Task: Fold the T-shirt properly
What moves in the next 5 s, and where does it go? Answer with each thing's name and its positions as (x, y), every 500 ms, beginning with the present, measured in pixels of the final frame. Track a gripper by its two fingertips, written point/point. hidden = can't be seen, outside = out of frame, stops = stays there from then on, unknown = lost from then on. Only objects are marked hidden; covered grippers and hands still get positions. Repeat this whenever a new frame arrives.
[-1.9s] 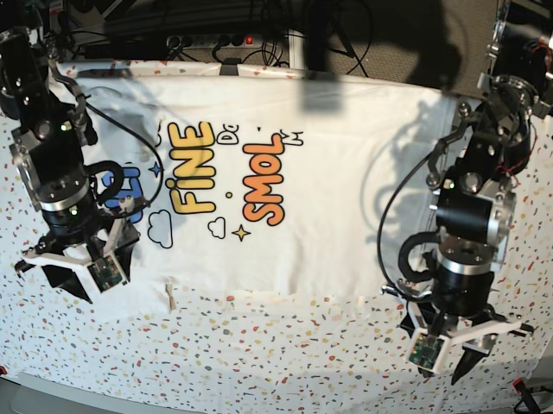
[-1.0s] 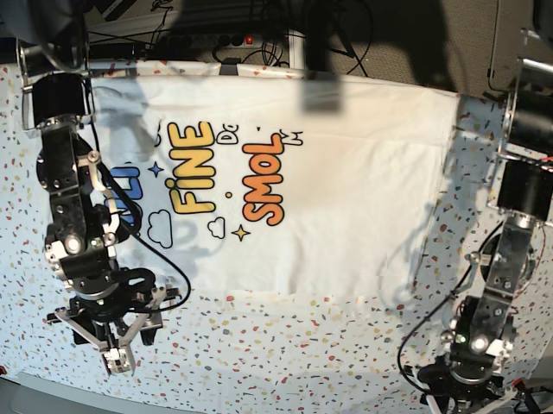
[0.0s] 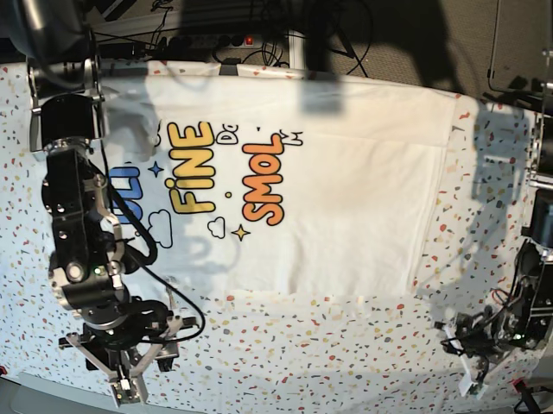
robot's left gripper: (464, 360)/(448, 355) (439, 291)/(425, 291) (434, 297)/(420, 296) (411, 275)/(397, 273) (403, 276)/(389, 275) (432, 275)/(417, 275) (405, 265)/(391, 266) (405, 272)/(392, 273) (401, 271)/(397, 272) (400, 277)/(399, 277) (400, 278)/(400, 278)
robot's right gripper: (168, 375)/(136, 382) (182, 339)/(151, 350) (123, 249)/(99, 264) (127, 253)/(102, 269) (134, 249)/(108, 266) (133, 248)/(107, 264) (132, 247)/(106, 263) (131, 247)/(106, 263) (132, 247)/(106, 263) (129, 267)/(102, 281) (97, 294)/(71, 302)

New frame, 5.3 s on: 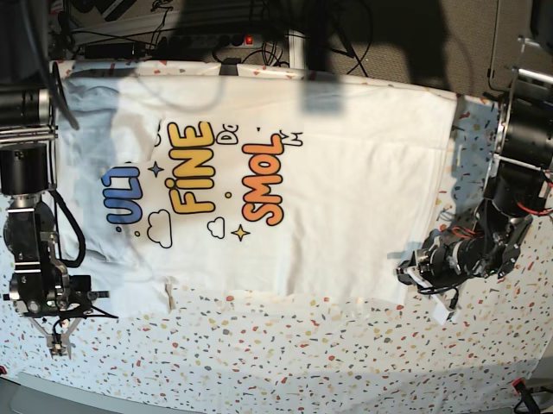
robot's left gripper: (401, 277)/(400, 277) (401, 280)/(400, 280) (401, 280)/(400, 280) (401, 280)/(400, 280) (401, 280)/(400, 280) (397, 278)/(397, 278) (385, 280)/(384, 279) (395, 275)/(394, 275) (389, 275)/(388, 275) (398, 277)/(398, 277) (413, 285)/(412, 285)
robot's right gripper: (86, 309)/(61, 312) (61, 265)/(38, 265) (61, 260)/(33, 260) (82, 248)/(56, 245) (83, 248)/(83, 248) (73, 259)/(72, 259) (85, 260)/(84, 261) (88, 238)/(88, 238) (76, 242)/(75, 242) (56, 249)/(55, 249) (59, 250)/(59, 250)

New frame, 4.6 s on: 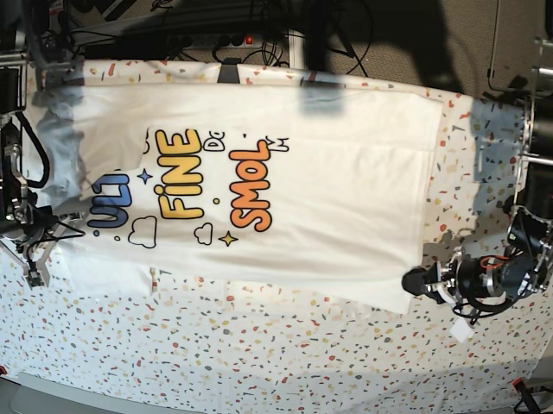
robot's left gripper: (403, 280)/(402, 281) (416, 295)/(415, 295) (419, 258)/(418, 257) (414, 252)/(413, 252) (420, 255)/(419, 254) stops
robot's right gripper: (57, 249)/(57, 249) (59, 250)/(59, 250) (82, 241)/(82, 242) (54, 233)/(54, 234) (44, 228)/(43, 228) (58, 255)/(45, 264) (71, 225)/(56, 253) (68, 229)/(61, 253) (78, 226)/(70, 249) (72, 219)/(63, 241) (100, 222)/(90, 244)

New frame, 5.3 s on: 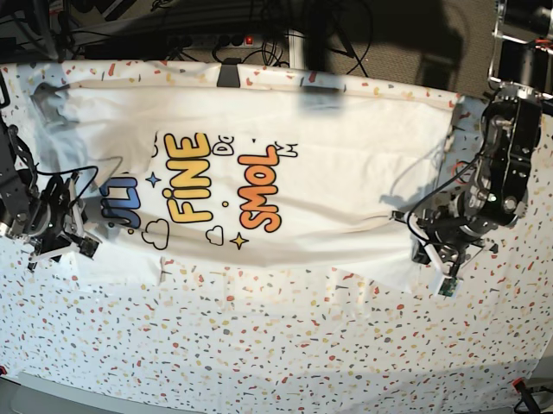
white printed T-shirt: (237, 183) (237, 183) (236, 182) (233, 175) (230, 164) (230, 158) stops
robot's left gripper: (417, 258)/(416, 257) (417, 258)/(416, 257) (418, 257)/(417, 256) (425, 252)/(424, 251) (426, 226)/(425, 226) (425, 213)/(423, 213) (433, 197)/(413, 189) (444, 211)/(424, 202) (452, 201)/(432, 191) (435, 256)/(412, 245) (423, 252)/(400, 241)
robot's right gripper: (90, 219)/(81, 238) (86, 225)/(85, 228) (81, 227)/(81, 228) (55, 227)/(55, 228) (59, 192)/(59, 193) (64, 173)/(63, 173) (69, 157)/(60, 184) (64, 169)/(52, 195) (64, 173)/(52, 200) (89, 205)/(72, 229) (98, 247)/(75, 255)

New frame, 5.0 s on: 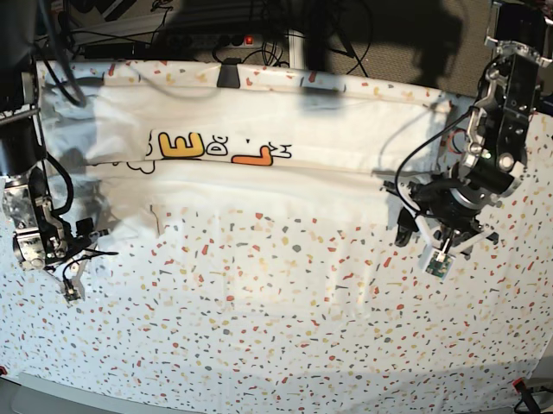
robot's left gripper: (423, 252)/(400, 241) (424, 251)/(401, 240) (424, 249)/(401, 239) (427, 238)/(407, 226) (419, 224)/(403, 223) (411, 225)/(395, 223) (406, 233)/(405, 233) (402, 233)/(401, 232) (389, 199)/(388, 199) (389, 177)/(387, 176) (401, 178)/(399, 177)
robot's right gripper: (98, 247)/(75, 255) (112, 256)/(90, 257) (99, 252)/(98, 252) (101, 252)/(100, 252) (101, 249)/(99, 249) (101, 249)/(99, 249) (101, 249)/(99, 249) (95, 259)/(94, 259) (105, 231)/(104, 232) (80, 219)/(78, 220) (96, 189)/(95, 190)

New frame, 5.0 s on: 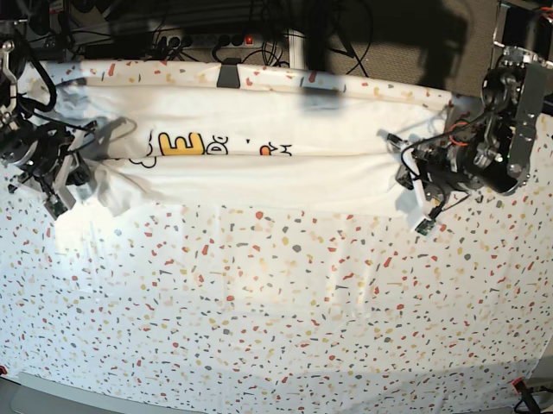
robot's left gripper: (401, 178)/(399, 177) (409, 155)/(408, 153) (409, 159)/(408, 158) (410, 157)/(408, 156) (421, 167)/(419, 166) (419, 169)/(418, 168) (421, 163)/(420, 162) (423, 160)/(422, 159) (431, 168)/(415, 159) (442, 173)/(422, 163) (415, 194)/(394, 184)
robot's right gripper: (96, 189)/(95, 190) (109, 151)/(108, 152) (105, 113)/(104, 114) (76, 128)/(75, 129) (64, 134)/(63, 135) (73, 136)/(71, 137) (57, 155)/(55, 156) (62, 170)/(60, 171) (77, 167)/(51, 179) (85, 214)/(60, 221) (92, 191)/(67, 195)

